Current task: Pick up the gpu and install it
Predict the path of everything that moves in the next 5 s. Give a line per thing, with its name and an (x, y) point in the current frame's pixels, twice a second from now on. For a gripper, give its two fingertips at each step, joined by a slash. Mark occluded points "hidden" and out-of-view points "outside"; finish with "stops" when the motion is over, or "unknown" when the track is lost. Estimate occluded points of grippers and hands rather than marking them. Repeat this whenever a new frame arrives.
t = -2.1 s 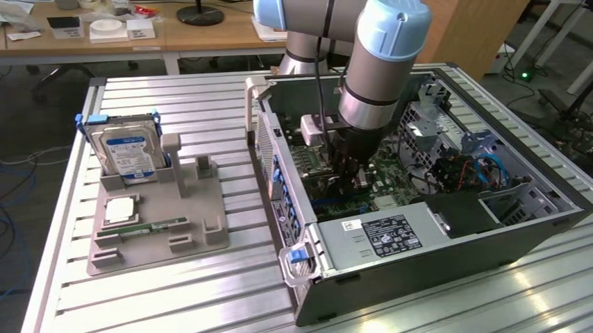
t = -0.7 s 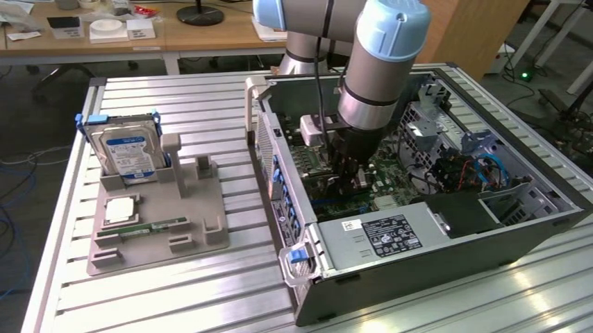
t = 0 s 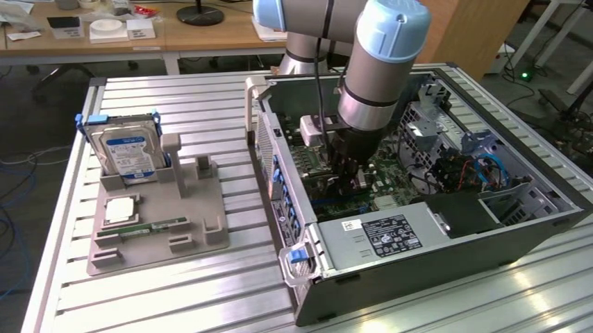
gripper: (335, 189)/(338, 197) (335, 189)/(338, 197) (335, 190)/(338, 198) (335, 190)/(338, 198) (334, 192)/(338, 200) (334, 192)/(337, 200) (334, 192)/(337, 200) (334, 191)/(338, 200) (335, 185)/(340, 196) (338, 177)/(343, 188) (340, 171)/(345, 182)

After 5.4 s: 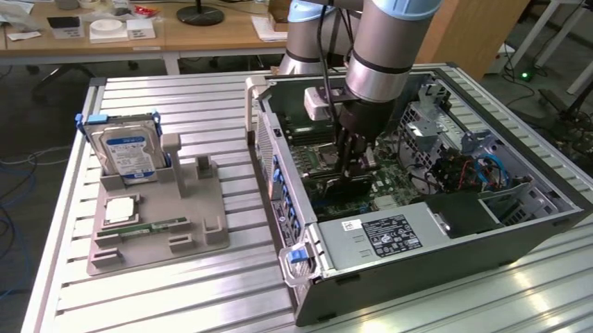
gripper: (340, 171)/(345, 182) (341, 175)/(343, 179) (342, 177)/(342, 177) (342, 177)/(342, 177) (342, 177)/(342, 177) (342, 176)/(342, 176) (343, 173)/(343, 173) (340, 172)/(340, 172) (335, 173)/(335, 173) stops

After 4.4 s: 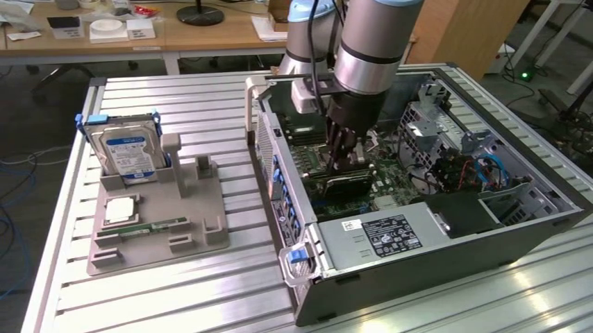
gripper: (333, 173)/(333, 173) (333, 172)/(334, 172) (333, 172)/(333, 172) (329, 172)/(329, 172) (323, 173)/(323, 173) (319, 172)/(319, 172) (316, 171)/(316, 171) (311, 171)/(311, 171) (307, 172)/(307, 172) (303, 173)/(303, 173) (299, 174)/(299, 174)

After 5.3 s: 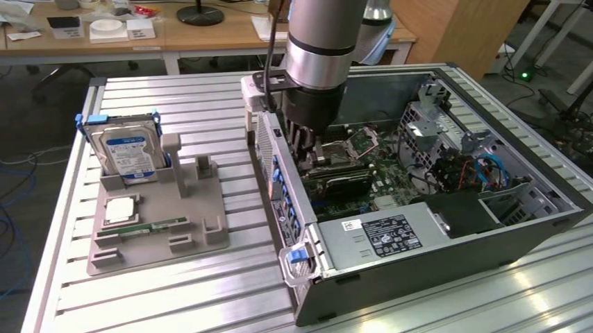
gripper: (298, 175)/(298, 175) (299, 178)/(299, 178) (304, 180)/(304, 180) (308, 181)/(308, 181) (309, 181)/(310, 181) (309, 182)/(309, 182) (309, 183)/(309, 183) (310, 181)/(310, 181) (310, 180)/(310, 180) (317, 178)/(317, 179) (325, 177)/(325, 177)

